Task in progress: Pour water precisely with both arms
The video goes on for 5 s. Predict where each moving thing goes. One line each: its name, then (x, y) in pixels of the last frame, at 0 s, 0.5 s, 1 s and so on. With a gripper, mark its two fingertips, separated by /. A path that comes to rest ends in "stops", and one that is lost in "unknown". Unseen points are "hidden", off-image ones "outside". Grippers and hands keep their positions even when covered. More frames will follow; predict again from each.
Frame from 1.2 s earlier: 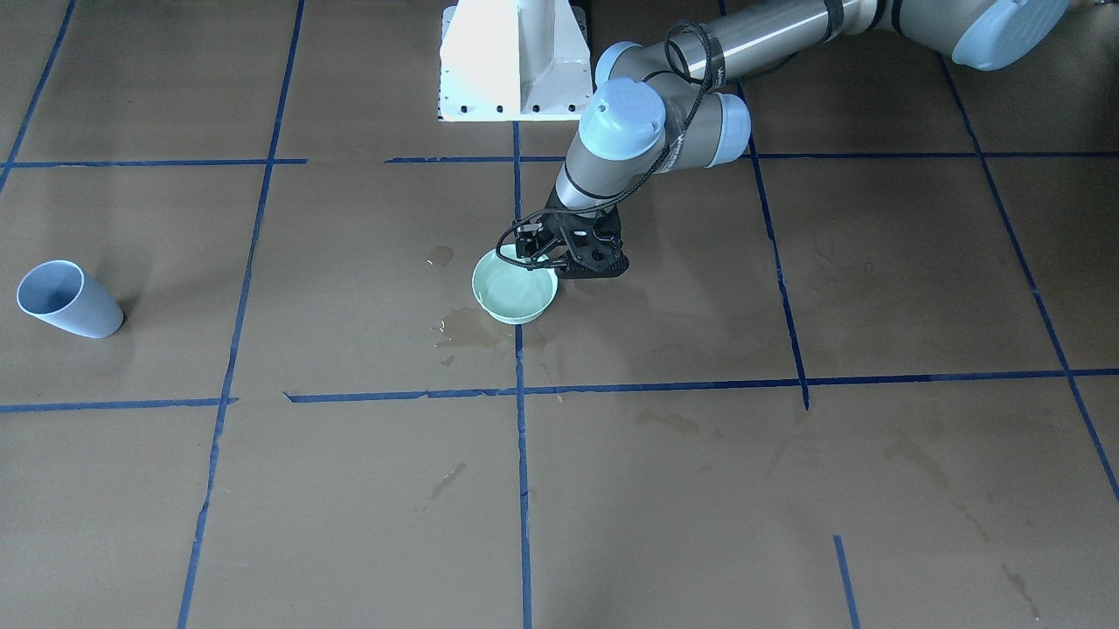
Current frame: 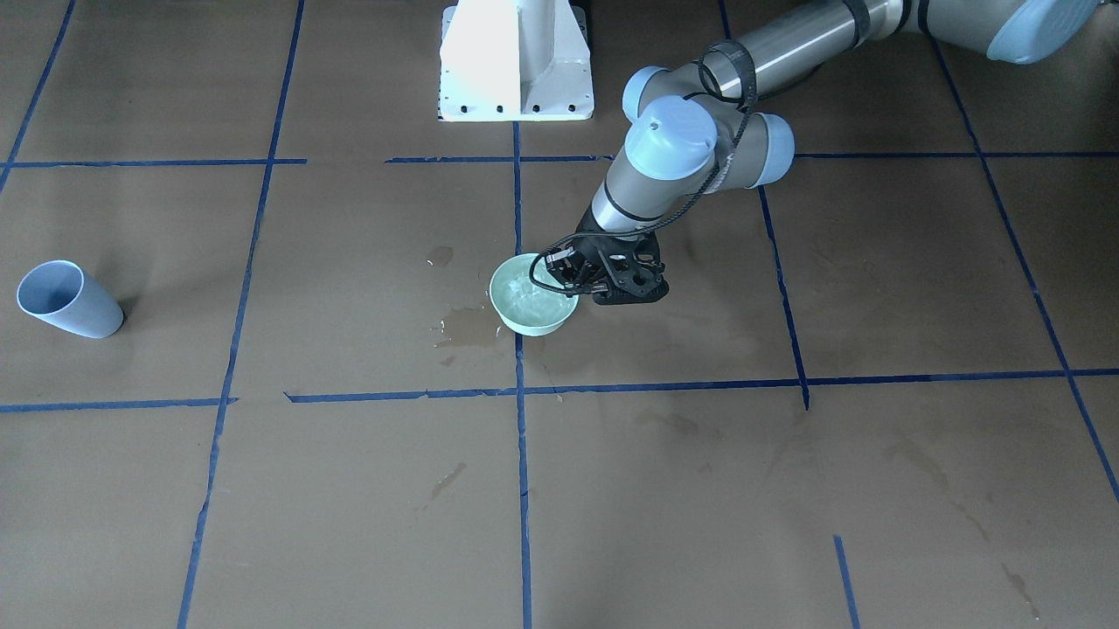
pale green bowl: (533, 295) (603, 286) (674, 276) (760, 275) (848, 275) (910, 274) stops
robot's left gripper: (567, 292)/(566, 292) (631, 282)/(629, 282) (718, 276)/(716, 276) (827, 273)/(825, 273) (920, 278)/(918, 278) (941, 279)/(940, 279) (945, 279)/(944, 279) (950, 280)/(947, 279) (964, 281)/(939, 277) (1029, 290)/(994, 285) outside/(1072, 274)

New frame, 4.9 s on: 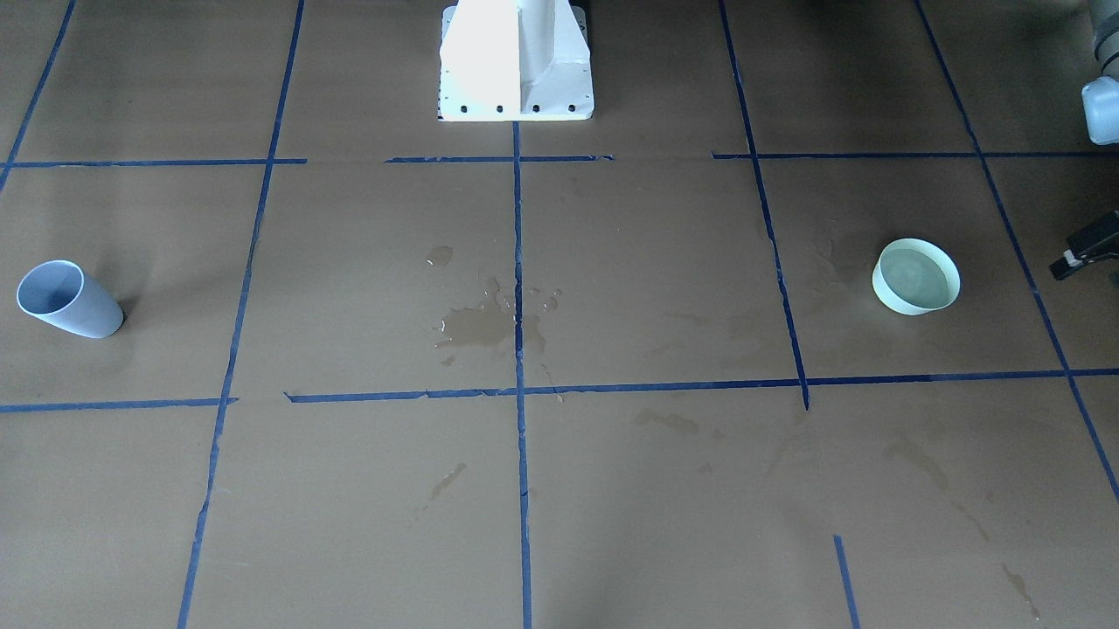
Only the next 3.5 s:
robot's left gripper: (1106, 285)/(1050, 277) outside outside outside outside outside outside outside

